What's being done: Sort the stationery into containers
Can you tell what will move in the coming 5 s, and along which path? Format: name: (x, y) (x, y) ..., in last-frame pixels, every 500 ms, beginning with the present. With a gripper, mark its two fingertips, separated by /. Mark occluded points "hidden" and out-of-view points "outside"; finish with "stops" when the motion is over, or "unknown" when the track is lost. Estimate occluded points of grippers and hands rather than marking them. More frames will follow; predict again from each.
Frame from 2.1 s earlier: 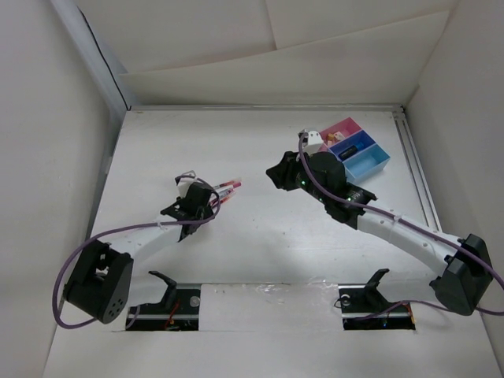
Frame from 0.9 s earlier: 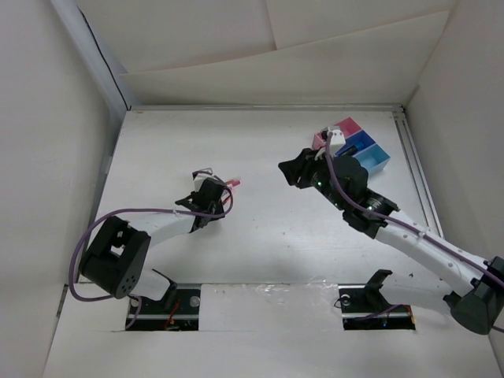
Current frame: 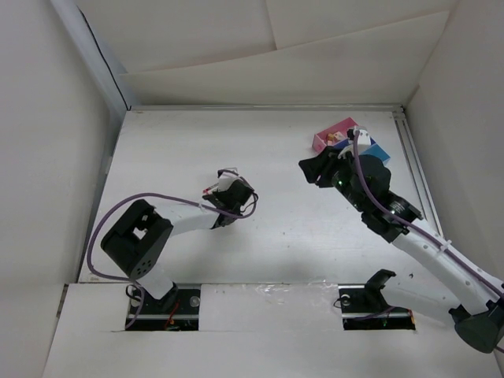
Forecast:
dark red pen: hidden (229, 212) (253, 197) (261, 203) (268, 201) (296, 178) (355, 153) (374, 152) (370, 160) (364, 166) (363, 167)
left gripper: (233, 217)/(226, 209) (235, 216)/(228, 211) (253, 206)/(253, 203) (262, 210)/(262, 207) (267, 211)/(263, 205) (274, 204)/(251, 184) (264, 205)/(241, 187) (256, 206)/(235, 189) (247, 208)/(229, 189) (234, 216)/(218, 191) (227, 215)/(211, 190)
right gripper: (299, 163)/(310, 182) (294, 172)/(305, 188) (267, 187)/(281, 197) (257, 181)/(270, 189) (264, 179)/(272, 184) (297, 154)/(304, 162) (363, 141)/(367, 147) (382, 146)/(385, 150) (375, 152)/(379, 160) (368, 143)/(375, 161) (347, 139)/(357, 159)

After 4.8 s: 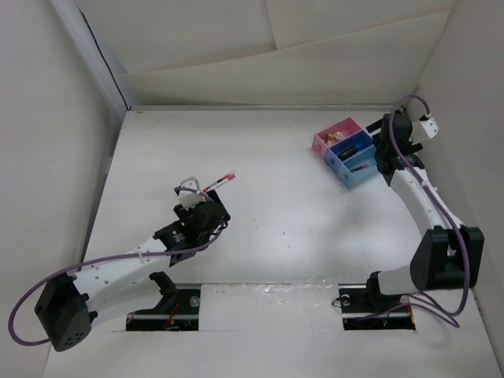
pink gel pen: hidden hidden hidden hidden hidden hidden hidden hidden (224, 194) (240, 192) (252, 197)
left gripper: (230, 217)/(213, 191) (223, 212)/(208, 187) (224, 208)/(212, 191) (225, 206)/(215, 190) (225, 205)/(216, 190) (225, 203)/(217, 190) (225, 201)/(217, 191) (222, 203)/(218, 195) (225, 200)/(223, 196) (243, 195)/(242, 191) (254, 198)/(253, 195)
right gripper: (367, 128)/(376, 155) (314, 158)/(325, 167) (304, 165)/(318, 178) (311, 160)/(326, 179) (314, 160)/(329, 181) (313, 170)/(326, 187) (311, 179)/(323, 192) (305, 182)/(320, 195) (298, 180)/(313, 193) (273, 182)/(287, 191) (257, 178)/(269, 185)

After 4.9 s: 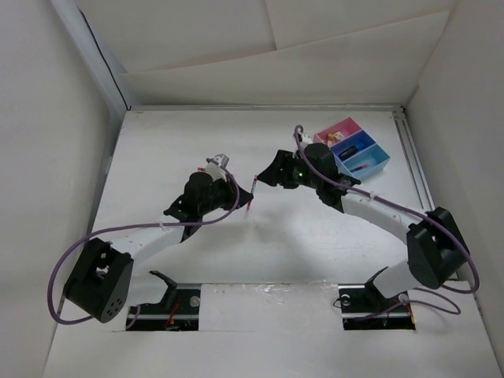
pink gel pen: (251, 196) (254, 199) (257, 197) (304, 166) (332, 162) (352, 166) (364, 169) stops
left gripper: (253, 198)/(252, 195) (256, 198)/(255, 195) (260, 198)/(242, 180) (255, 191)/(229, 172) (244, 192)/(219, 172) (231, 196)/(210, 173) (222, 198)/(204, 174) (217, 194)/(203, 175) (211, 189)/(201, 176) (211, 181)/(201, 174) (212, 180)/(202, 173)
right gripper: (257, 177)/(271, 186) (256, 178)/(264, 184) (256, 175)/(263, 180) (311, 149)/(315, 155) (339, 142)/(344, 152) (357, 142)/(365, 157) (367, 138)/(375, 155) (335, 151)/(340, 166) (304, 167)/(309, 181) (296, 169)/(302, 183) (294, 170)/(300, 183)

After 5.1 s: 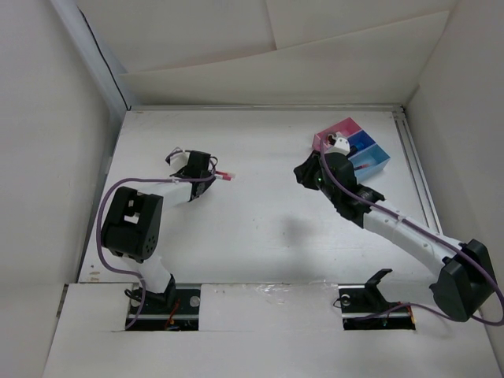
right gripper: (294, 170)/(300, 183) (293, 171)/(300, 184) (295, 167)/(302, 182) (295, 165)/(303, 181) (295, 165)/(303, 181) (296, 165)/(303, 181) (296, 165)/(303, 181) (295, 166)/(302, 181) (294, 167)/(301, 183) (292, 168)/(300, 183) (280, 175)/(291, 188)

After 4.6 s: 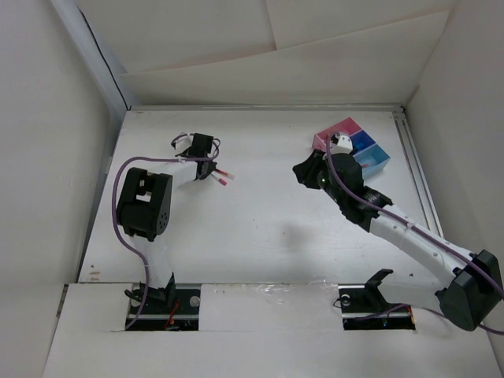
white marker with pink cap: (214, 176) (215, 186) (216, 195) (218, 194) (220, 191) (220, 191) (228, 197) (237, 204) (252, 206) (302, 157) (372, 146)
left gripper: (209, 173)/(209, 169) (211, 182)/(210, 177) (212, 190)/(211, 186) (209, 191)/(208, 184) (204, 190)/(203, 180) (197, 180)/(167, 172) (193, 179)/(158, 175) (194, 183)/(159, 179) (200, 188)/(166, 182) (208, 189)/(175, 180) (211, 190)/(178, 181)
right gripper: (292, 168)/(300, 183) (278, 177)/(289, 189) (264, 186)/(278, 194) (246, 184)/(259, 191) (227, 181)/(239, 185) (209, 190)/(220, 189) (221, 198)/(230, 197) (233, 202)/(240, 202) (248, 199)/(253, 199) (302, 144)/(306, 146) (379, 138)/(381, 143)

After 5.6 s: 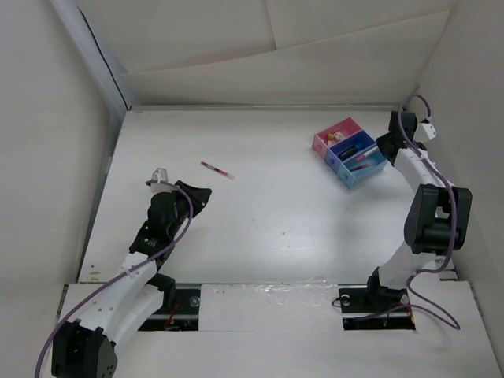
white marker with pink cap: (369, 152) (366, 165) (365, 170) hidden hidden hidden hidden (365, 170) stops
red pen with clear cap: (217, 171) (217, 171) (217, 171) (217, 171) (217, 171) (217, 171) (216, 172) (220, 181) (228, 191) (235, 195) (241, 198)
left gripper: (212, 190)/(179, 180) (211, 186)/(182, 173) (211, 177)/(188, 158) (213, 166)/(199, 160) (216, 165)/(205, 163) (215, 166)/(208, 164) (214, 166)/(210, 166) (218, 175)/(215, 173) (226, 182)/(225, 178) (237, 183)/(236, 179) (243, 187)/(243, 184)
right gripper: (376, 143)/(380, 148) (371, 141)/(380, 157) (363, 133)/(371, 152) (324, 145)/(334, 162) (315, 154)/(327, 170) (306, 158)/(319, 173) (304, 160)/(318, 175) (292, 167)/(306, 179) (269, 174)/(283, 181) (245, 175)/(259, 179) (239, 172)/(251, 176)

